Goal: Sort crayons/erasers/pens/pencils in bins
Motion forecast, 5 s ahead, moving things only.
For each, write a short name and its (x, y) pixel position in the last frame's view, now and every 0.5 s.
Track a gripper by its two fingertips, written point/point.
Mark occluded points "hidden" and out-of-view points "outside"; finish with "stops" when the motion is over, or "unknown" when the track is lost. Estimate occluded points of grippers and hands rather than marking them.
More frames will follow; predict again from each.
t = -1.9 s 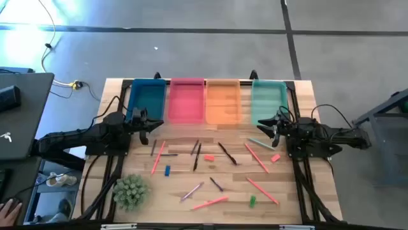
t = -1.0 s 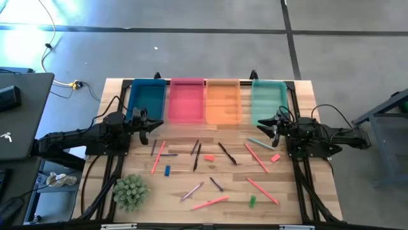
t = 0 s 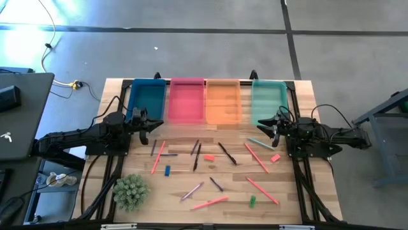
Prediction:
robot's right gripper: (257, 126)/(257, 122) (257, 126)/(257, 122) (257, 126)/(257, 122) (257, 126)/(257, 122) (257, 124)/(258, 122) (261, 115)/(261, 114) (263, 112)/(264, 109) (259, 123)/(262, 120) (257, 134)/(260, 130) (257, 140)/(261, 137) (256, 142)/(260, 138)

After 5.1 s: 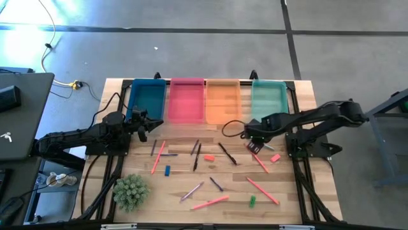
light teal pen: (261, 144) (261, 144) (261, 144) (261, 144) (261, 145) (260, 145) (250, 146) (245, 139) (247, 126) (255, 114) (264, 102)
robot's left gripper: (164, 122)/(164, 122) (164, 122)/(164, 122) (164, 122)/(164, 122) (164, 122)/(164, 122) (164, 122)/(164, 122) (164, 122)/(164, 122) (164, 120)/(164, 120) (164, 120)/(164, 120) (164, 119)/(164, 122) (163, 117)/(164, 120) (161, 112)/(162, 114)
robot's right gripper: (256, 143)/(259, 139) (256, 145)/(258, 141) (253, 142)/(256, 138) (255, 144)/(257, 140) (256, 142)/(256, 142) (255, 142)/(255, 141) (244, 137)/(244, 137) (238, 128)/(238, 128) (242, 112)/(243, 112) (255, 93)/(255, 93) (264, 86)/(265, 86)

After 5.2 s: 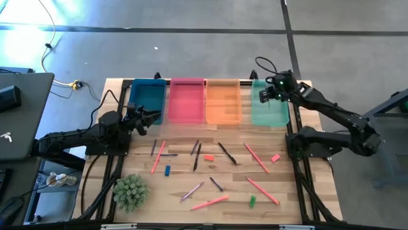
light teal pen: (267, 98) (269, 103) (268, 107) (269, 109) (271, 109) stops
robot's left gripper: (161, 112)/(162, 114) (161, 111)/(161, 114) (157, 105)/(157, 108) (161, 110)/(163, 113) (157, 122)/(160, 124) (154, 133)/(158, 134) (151, 140)/(156, 142) (149, 144)/(154, 146) (151, 146)/(156, 148) (151, 147)/(155, 149) (154, 148)/(155, 148)
robot's right gripper: (267, 90)/(267, 90) (267, 98)/(267, 98) (266, 102)/(267, 102) (265, 103)/(269, 101) (264, 90)/(268, 88) (263, 81)/(267, 80) stops

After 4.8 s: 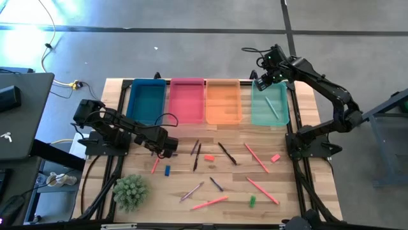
dark purple crayon: (154, 148) (154, 148) hidden hidden hidden hidden hidden (159, 105) stops
robot's left gripper: (153, 148)/(155, 149) (155, 148)/(155, 148) (159, 142)/(160, 142) (153, 109)/(154, 109) (151, 96)/(151, 96) (152, 98)/(152, 98) (152, 99)/(153, 100) (154, 97)/(159, 98) (164, 89)/(168, 91) stops
robot's right gripper: (264, 81)/(267, 78) (265, 82)/(268, 80) (266, 81)/(269, 79) (257, 88)/(261, 86) (246, 97)/(250, 95) (242, 117)/(246, 115) (242, 138)/(246, 135) (250, 150)/(254, 148) (261, 160)/(264, 157) (263, 169)/(269, 165) (263, 171)/(268, 167)

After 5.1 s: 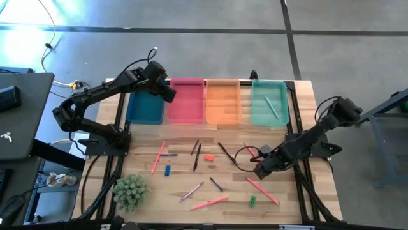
pink pencil: (256, 158) (252, 157) (248, 157) (242, 151) (229, 123) (223, 94) (221, 84) (223, 101) (225, 104) stops
robot's left gripper: (165, 91)/(169, 93) (164, 93)/(168, 95) (161, 95)/(164, 97) (158, 91)/(161, 94) stops
robot's right gripper: (264, 171)/(270, 167) (267, 170)/(269, 169) (265, 170)/(265, 170) (246, 165)/(246, 165) (230, 138)/(230, 137) (224, 107)/(224, 107) (224, 97)/(224, 97) (224, 112)/(224, 111) (228, 115)/(229, 115) (228, 117)/(230, 116) (227, 115)/(230, 113)

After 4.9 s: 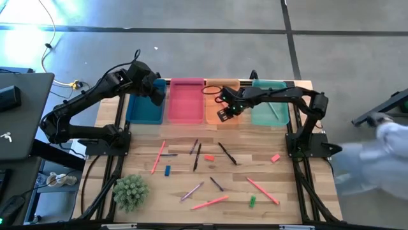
robot's left gripper: (158, 91)/(162, 93) (155, 94)/(160, 98) (159, 100)/(164, 104) (160, 118)/(164, 122) (159, 132)/(164, 137) (160, 151)/(167, 154) (163, 163)/(170, 165) (165, 168)/(172, 169) (164, 171)/(171, 173) (168, 171)/(170, 172) (171, 173)/(173, 173)
robot's right gripper: (227, 115)/(231, 113) (225, 113)/(228, 111) (236, 106)/(240, 104) (240, 104)/(244, 103) (240, 105)/(244, 103) (240, 111)/(244, 108) stops

